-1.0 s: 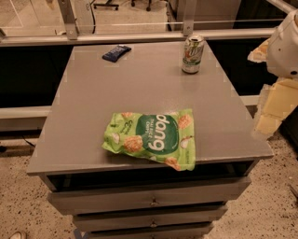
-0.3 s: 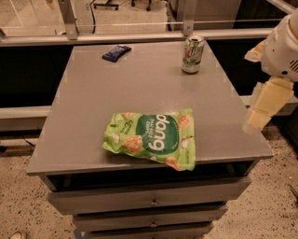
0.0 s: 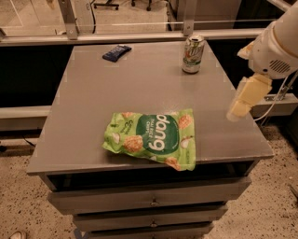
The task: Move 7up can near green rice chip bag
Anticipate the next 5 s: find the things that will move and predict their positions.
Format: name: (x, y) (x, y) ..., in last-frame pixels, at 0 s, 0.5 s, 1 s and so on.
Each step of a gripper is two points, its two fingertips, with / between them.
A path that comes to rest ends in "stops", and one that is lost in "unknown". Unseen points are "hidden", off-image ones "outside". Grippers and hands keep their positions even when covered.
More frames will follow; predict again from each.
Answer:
7up can: (193, 54) (193, 54) (193, 54) (192, 54) (192, 54) (189, 53) (190, 51) (189, 50) (187, 49) (182, 49) (176, 55)
robot gripper: (232, 118)/(239, 54) (212, 100)/(229, 49) (197, 87)/(220, 46) (186, 79)/(206, 45) (175, 70)/(192, 44) (179, 59)/(189, 45) (182, 56)/(190, 44) (181, 55)/(189, 44) (178, 55)/(187, 42) (173, 55)/(182, 43) (168, 60)/(176, 48)

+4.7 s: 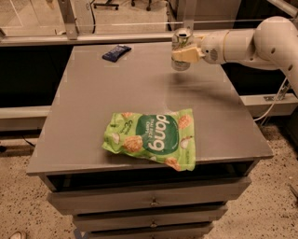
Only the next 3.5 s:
7up can: (182, 49) (174, 57) (173, 64) (177, 71) (183, 81) (182, 89) (181, 92) (181, 94)
robot gripper: (173, 55)/(182, 43) (166, 63)/(174, 50) (165, 70)/(173, 57) (169, 78)/(177, 63) (175, 87)/(183, 73) (175, 93)/(182, 80) (178, 101)/(183, 82) (183, 109)/(185, 81)

